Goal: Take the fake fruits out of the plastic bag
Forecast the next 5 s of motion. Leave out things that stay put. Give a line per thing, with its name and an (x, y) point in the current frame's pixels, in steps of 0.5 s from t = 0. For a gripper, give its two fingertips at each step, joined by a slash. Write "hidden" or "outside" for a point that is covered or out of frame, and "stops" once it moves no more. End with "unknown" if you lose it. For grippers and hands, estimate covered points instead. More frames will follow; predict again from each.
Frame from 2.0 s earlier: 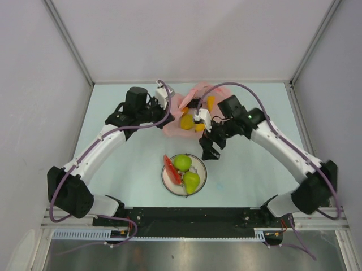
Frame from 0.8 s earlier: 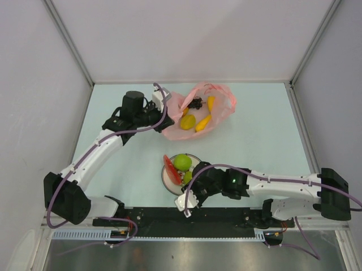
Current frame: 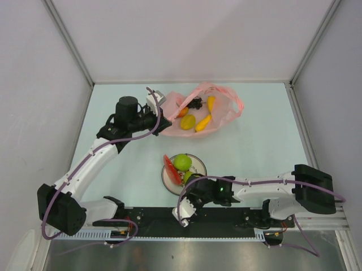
round white plate: (184, 175) (182, 175) (177, 171) (177, 166) (178, 169) stops
watermelon slice: (172, 170) (170, 170) (166, 164) (167, 156) (167, 161) (168, 164) stops
green apple: (183, 163) (181, 163) (175, 157) (189, 149) (220, 149) (250, 145) (271, 134) (281, 121) (296, 123) (309, 126) (310, 130)
green pear: (192, 180) (192, 177) (188, 169) (187, 161) hidden hidden (189, 157) (186, 160) stops
robot's left gripper: (172, 123)/(172, 123) (171, 122)/(171, 122) (171, 122)/(171, 122) (173, 124)/(173, 124) (175, 125)/(175, 125) (175, 125)/(175, 125) (176, 126)/(176, 126) (176, 126)/(176, 126) (177, 125)/(177, 125) (177, 124)/(177, 124) (173, 126)/(177, 129)
robot's right gripper: (190, 199)/(187, 194) (190, 197)/(189, 196) (187, 190)/(187, 190) (184, 184)/(184, 184) (185, 186)/(185, 186) (182, 157)/(182, 157) (180, 152)/(180, 152) (176, 154)/(176, 154) (174, 157)/(182, 147) (224, 123)/(238, 114) (273, 121)/(292, 117)

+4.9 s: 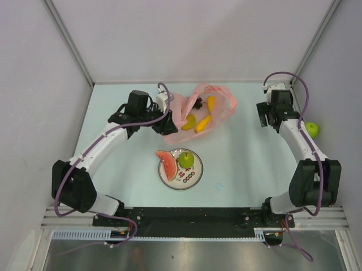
robot's left gripper: (173, 127)/(178, 130) (168, 122)/(173, 125) (165, 120)/(170, 123) stops
robot's right gripper: (268, 121)/(286, 116) (285, 119)/(303, 111) (297, 126)/(315, 119) (299, 128)/(318, 122) (299, 131)/(317, 124) (301, 131)/(319, 123) (305, 129)/(311, 125) (298, 135)/(305, 127) (303, 124)/(311, 108) (306, 134)/(311, 118) (313, 133)/(315, 118)

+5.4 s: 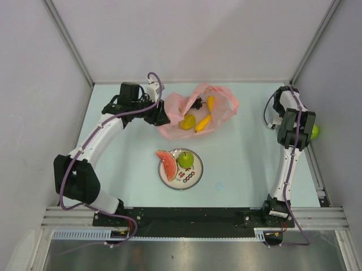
robot's left gripper: (164, 118)/(170, 121) (164, 118)/(170, 121) (162, 105)/(170, 110) (158, 104)/(167, 111) (157, 105)/(168, 114) (163, 51)/(179, 67) (213, 70)/(223, 83) (267, 115)/(274, 127) (251, 131)/(258, 141) (232, 118)/(238, 132) (228, 130)/(234, 144)
robot's right gripper: (311, 134)/(311, 120) (273, 98)/(290, 88) (279, 96)/(298, 102) (315, 118)/(327, 133) (307, 124)/(318, 138) (292, 104)/(309, 117) (293, 112)/(311, 124) (299, 127)/(322, 136) (297, 143)/(306, 125) (306, 137)/(310, 122) (312, 143)/(314, 129)

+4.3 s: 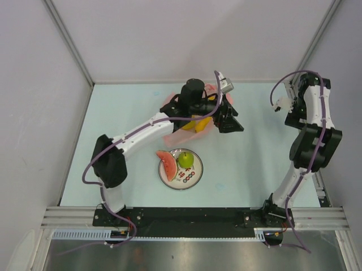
green apple: hidden hidden (311, 131) (311, 131) (296, 113) (255, 119) (225, 137) (221, 141) (221, 142) (220, 143) (217, 144)
robot's left gripper: (238, 116)/(244, 129) (227, 125)/(233, 139) (231, 136)/(237, 151) (231, 138)/(236, 153) (231, 136)/(237, 150) (203, 97)/(214, 113) (200, 119)/(206, 134) (206, 131)/(207, 140) (211, 136)/(212, 141) (211, 137)/(211, 144) (210, 143)/(210, 143)
robot's right gripper: (308, 133)/(313, 116) (311, 142)/(314, 128) (309, 136)/(310, 121) (307, 136)/(307, 122) (305, 129)/(305, 120) (251, 120)/(255, 107) (226, 138)/(227, 130) (226, 141)/(225, 137) (225, 142)/(224, 139) stops

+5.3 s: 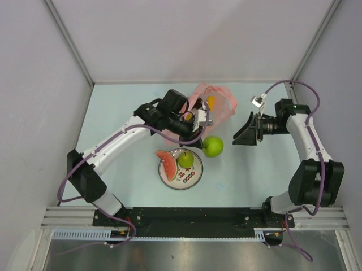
green apple: (213, 146) (205, 162) (193, 173) (193, 170) (192, 167) stops
green pear: (186, 160) (186, 160) (186, 160) (183, 157) (181, 155) stops
dark grape bunch: (196, 103) (196, 103) (196, 103) (196, 103) (196, 103) (196, 103) hidden (196, 103) (195, 104) (192, 107) (189, 110)
robot's left gripper: (203, 148)/(203, 148) (197, 159)/(197, 159) (188, 171)/(188, 171) (188, 165)/(188, 165) (188, 162)/(187, 164) (203, 148)/(200, 162) (163, 108)/(173, 127) (164, 121)/(173, 136) (162, 124)/(162, 124) (165, 109)/(165, 109) (167, 112)/(167, 112)
robot's right gripper: (233, 142)/(233, 137) (246, 137)/(249, 130) (247, 140)/(251, 129) (247, 139)/(250, 128) (247, 138)/(250, 128) (248, 137)/(251, 128) (229, 115)/(243, 104) (201, 112)/(210, 108) (206, 115)/(212, 113) (218, 110)/(223, 107) (201, 108)/(210, 100)

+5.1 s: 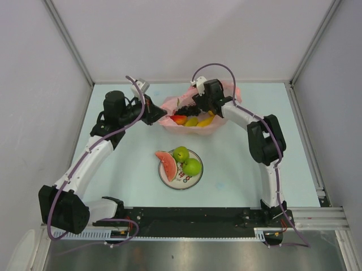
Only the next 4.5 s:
long yellow fruit: (205, 122) (205, 121) (205, 121) (204, 120) (204, 118) (203, 116) (202, 117) (202, 118) (202, 117) (199, 115)
short yellow fruit: (210, 110) (208, 109) (208, 110) (208, 111) (208, 110) (208, 109) (208, 110) (208, 110) (207, 111) (203, 100)
dark grape bunch: (188, 111) (188, 111) (189, 110) (189, 111) (188, 112) (189, 110) (189, 110) (189, 110) (190, 110) (195, 107)
robot's right gripper: (203, 107)/(213, 99) (206, 110)/(214, 103) (205, 103)/(210, 98) (199, 106)/(206, 99) (202, 109)/(212, 99) (204, 97)/(207, 95) (197, 104)/(200, 101) (201, 110)/(210, 101) (201, 106)/(206, 101) (196, 95)/(201, 89)

